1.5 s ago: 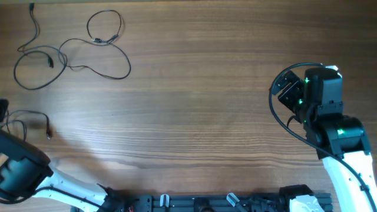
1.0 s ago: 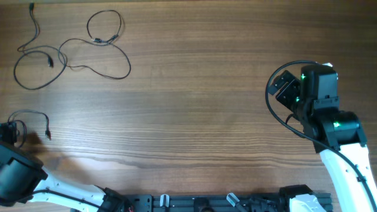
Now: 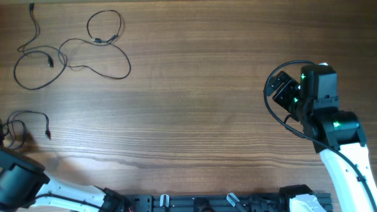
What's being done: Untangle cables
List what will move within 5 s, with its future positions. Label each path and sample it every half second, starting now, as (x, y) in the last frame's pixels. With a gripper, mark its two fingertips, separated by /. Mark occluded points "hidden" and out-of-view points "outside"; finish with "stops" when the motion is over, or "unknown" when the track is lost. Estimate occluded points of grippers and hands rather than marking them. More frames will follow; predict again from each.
short black cable: (23, 127) (22, 128) (22, 128) (21, 127) (32, 114) (36, 111) (34, 112) stops
robot's left gripper: (3, 161)/outside (12, 164)/(10, 141) (8, 163)/(7, 147) (6, 156)/(6, 156) (23, 130)/(23, 130) (31, 130)/(35, 105) (68, 109)/(78, 84) (89, 89)/(106, 66) (99, 79)/(126, 65) (103, 113)/(135, 111) (103, 123)/(135, 121)
robot's right gripper: (271, 80)/(296, 99) (270, 84)/(295, 103) (270, 84)/(295, 103) (270, 84)/(295, 103) (270, 82)/(295, 101) (269, 81)/(294, 100) (269, 85)/(294, 104) (297, 88)/(325, 106) (313, 86)/(342, 107) (314, 88)/(344, 109) (326, 91)/(356, 113)

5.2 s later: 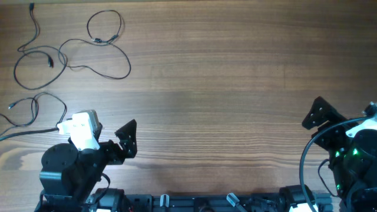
robot's left gripper: (103, 123)/(135, 121) (103, 123)/(135, 121) (103, 123)/(135, 121) (103, 123)/(135, 121) (103, 123)/(135, 121) (103, 123)/(135, 121) (103, 123)/(135, 121) (103, 123)/(135, 121) (95, 139)/(127, 139) (100, 122)/(131, 123) (111, 113)/(138, 114)
robot's right gripper: (318, 99)/(349, 120) (319, 100)/(351, 122) (323, 106)/(341, 128) (302, 104)/(317, 119) (298, 105)/(322, 118) (291, 104)/(322, 112) (286, 105)/(320, 109) stops

